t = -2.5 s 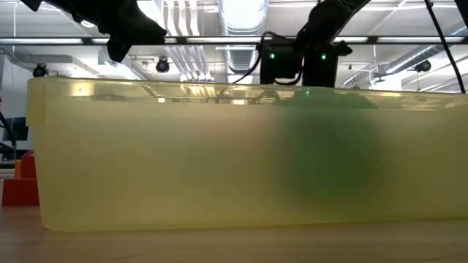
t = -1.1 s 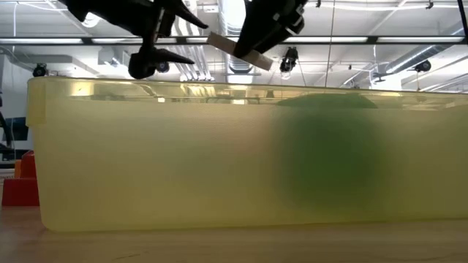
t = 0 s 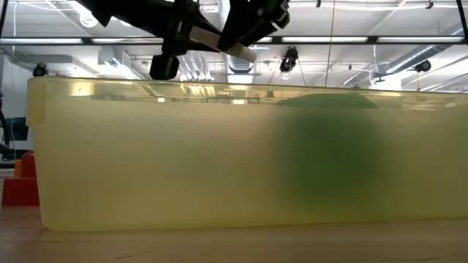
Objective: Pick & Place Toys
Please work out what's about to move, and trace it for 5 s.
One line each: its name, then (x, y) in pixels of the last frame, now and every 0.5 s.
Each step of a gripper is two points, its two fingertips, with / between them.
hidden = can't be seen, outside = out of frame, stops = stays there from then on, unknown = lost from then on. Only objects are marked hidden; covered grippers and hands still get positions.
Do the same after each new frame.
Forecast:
flat wooden block: (223, 45) (224, 46) (214, 50) hidden hidden hidden hidden hidden hidden hidden hidden
robot's left gripper: (220, 50)/(223, 41) (221, 49)/(223, 43) (209, 52)/(211, 46) (173, 71)/(176, 68) (160, 84)/(163, 82) (157, 113)/(160, 112) (148, 124)/(151, 123) (131, 129)/(134, 129) (131, 137)/(134, 137) (134, 134)/(138, 134) (143, 132)/(147, 132)
robot's right gripper: (224, 46)/(236, 48) (221, 44)/(237, 48) (238, 43)/(250, 47) (280, 35)/(287, 39) (305, 35)/(309, 37) (322, 29)/(330, 32) (317, 4)/(317, 21) (313, 19)/(310, 38) stops

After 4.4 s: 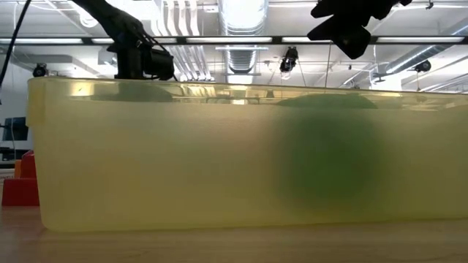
robot's left gripper: (133, 136)/(137, 135) (140, 131)/(144, 131) (143, 142)/(147, 142) (140, 150)/(144, 150) (132, 152)/(145, 152) (129, 152)/(150, 151) (128, 149)/(149, 150) (123, 145)/(144, 147) (122, 145)/(143, 147) (126, 137)/(146, 138) (126, 137)/(146, 138)
robot's right gripper: (313, 18)/(309, 37) (313, 17)/(309, 36) (314, 17)/(310, 36) (314, 16)/(310, 36) (318, 13)/(313, 33) stops

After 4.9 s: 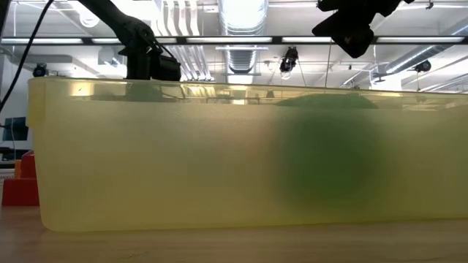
robot's left gripper: (126, 137)/(146, 138) (125, 136)/(144, 138) (124, 136)/(143, 138) (110, 109)/(129, 111) (93, 85)/(109, 85) (74, 76)/(90, 72) (80, 126)/(90, 123) (82, 151)/(92, 150) (80, 169)/(87, 172) (83, 177)/(86, 179) (93, 157)/(96, 157)
robot's right gripper: (320, 11)/(314, 32) (320, 11)/(314, 32) (320, 11)/(314, 32) (320, 11)/(314, 32) (321, 12)/(314, 32) (325, 19)/(318, 38) stops

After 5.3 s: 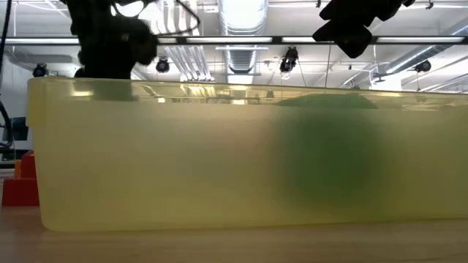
robot's left gripper: (123, 113)/(128, 108) (189, 22)/(192, 3) outside outside outside outside outside outside outside outside outside
robot's right gripper: (321, 20)/(315, 38) (271, 9)/(264, 19) (223, 0)/(225, 7) outside/(233, 0) outside outside outside outside outside outside outside

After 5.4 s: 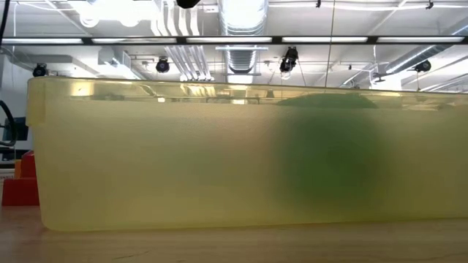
flat wooden block: hidden hidden hidden hidden hidden hidden (279, 27) (309, 55) hidden hidden hidden
robot's left gripper: outside outside outside outside outside (185, 35)/outside (163, 74)/(166, 51) (156, 62)/(159, 44) (155, 63)/(157, 46) stops
robot's right gripper: outside outside outside outside outside outside (276, 32)/(278, 37) (304, 69)/(309, 74) (319, 98)/(325, 101) (334, 123)/(342, 124) (347, 151)/(354, 151)

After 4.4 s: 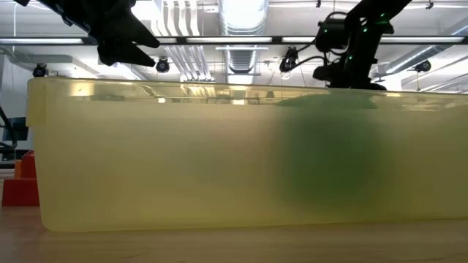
robot's right gripper: (335, 118)/(342, 120) (345, 148)/(352, 148) (356, 161)/(363, 162) (362, 165)/(369, 166) (359, 165)/(368, 166) (358, 163)/(368, 164) (360, 133)/(370, 135) (361, 102)/(369, 108) (417, 95)/(427, 102) outside outside

